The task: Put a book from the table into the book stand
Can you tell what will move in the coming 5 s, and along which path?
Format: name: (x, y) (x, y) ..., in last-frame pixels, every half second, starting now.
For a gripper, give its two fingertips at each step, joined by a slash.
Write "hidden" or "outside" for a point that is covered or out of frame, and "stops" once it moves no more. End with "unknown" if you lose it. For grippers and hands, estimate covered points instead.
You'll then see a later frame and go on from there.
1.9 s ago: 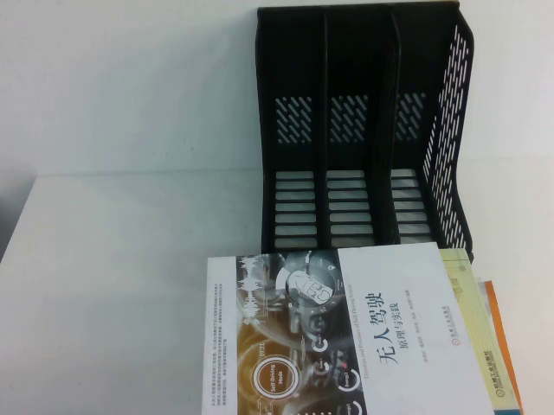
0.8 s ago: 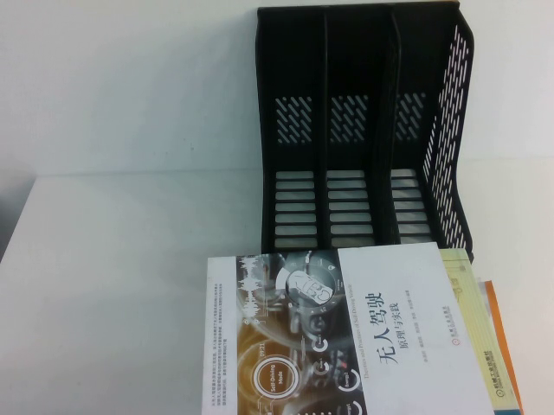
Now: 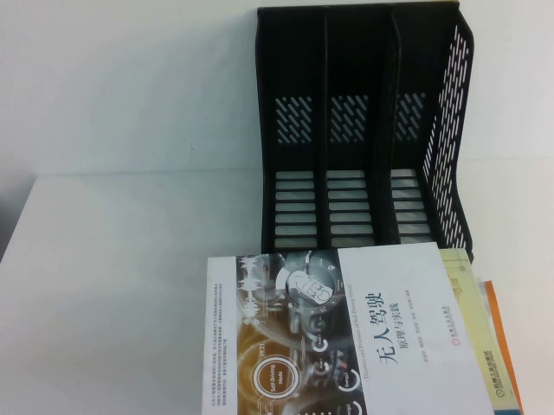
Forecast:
robot's left gripper: outside outside outside outside outside outside outside (32, 300)/(33, 300) (155, 337)/(155, 337) (167, 333)/(167, 334) (160, 344)/(160, 344)
robot's right gripper: outside outside outside outside outside outside outside outside outside (516, 243)/(516, 243) (497, 252)/(497, 252)

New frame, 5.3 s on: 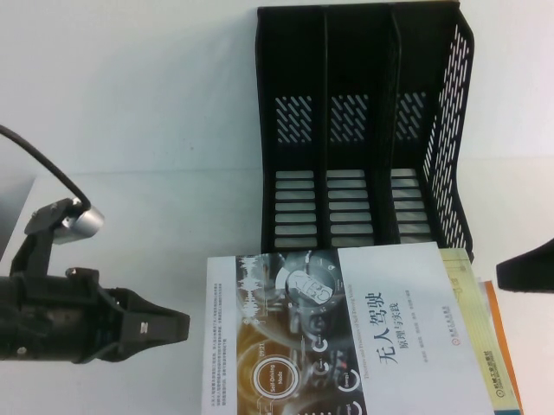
white book with steering wheel cover: (336, 337) (336, 337) (336, 337) (308, 342) (286, 345) (285, 346) (284, 348) (280, 347) (275, 347) (192, 228) (171, 129)
robot's left gripper: (207, 334)/(207, 334) (165, 300)/(165, 300) (165, 317)/(165, 317) (157, 338)/(157, 338) (150, 349)/(161, 343) (163, 348)/(198, 330) (185, 350)/(213, 322) (215, 359)/(234, 330) (218, 337)/(222, 332) (159, 186)/(165, 182) (148, 56)/(158, 52)
robot's right gripper: (497, 278)/(497, 278) (480, 288)/(480, 288) (460, 306)/(460, 306) (416, 313)/(416, 313) (414, 317)/(414, 317) (414, 319)/(414, 319) (413, 323)/(413, 324) (413, 325)/(414, 325) (416, 327)/(416, 327) (432, 289)/(432, 289) outside

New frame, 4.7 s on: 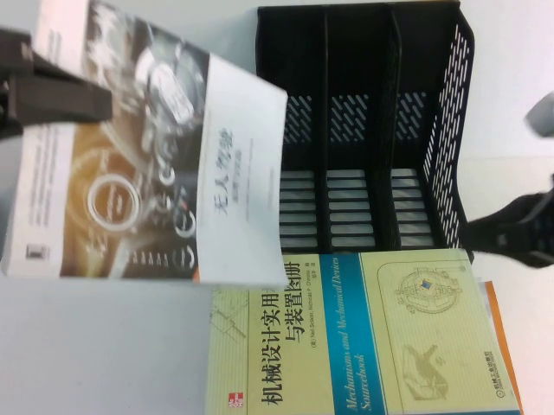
white book with steering wheel cover: (151, 156) (185, 111) (212, 101) (239, 92) (238, 91) (237, 90) (237, 86) (236, 79) (238, 102) (252, 135) (252, 128)
robot's left gripper: (127, 102)/(135, 97) (208, 48)/(219, 45) (237, 24)/(248, 22) (231, 27)/(242, 25) (250, 5)/(262, 3) (241, 29)/(253, 27) outside outside (250, 45)/(261, 44) (267, 93)/(276, 93) (265, 81)/(280, 80)
robot's right gripper: (466, 231)/(467, 231) outside outside outside outside outside outside outside outside outside outside

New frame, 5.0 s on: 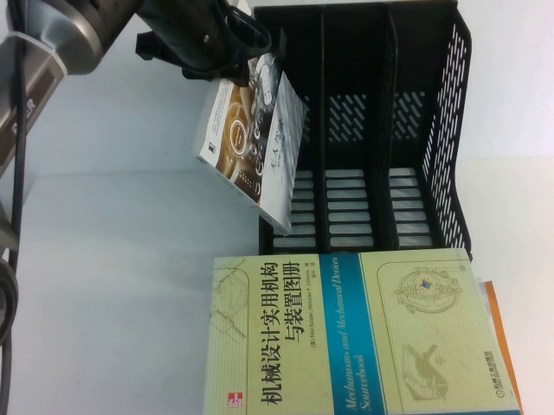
white book with steering wheel cover: (252, 128) (293, 140) (308, 140) stops
robot's left gripper: (265, 81)/(280, 80) (246, 33)/(276, 30) outside outside (97, 219)/(97, 219) (88, 294)/(89, 294) outside outside outside stops

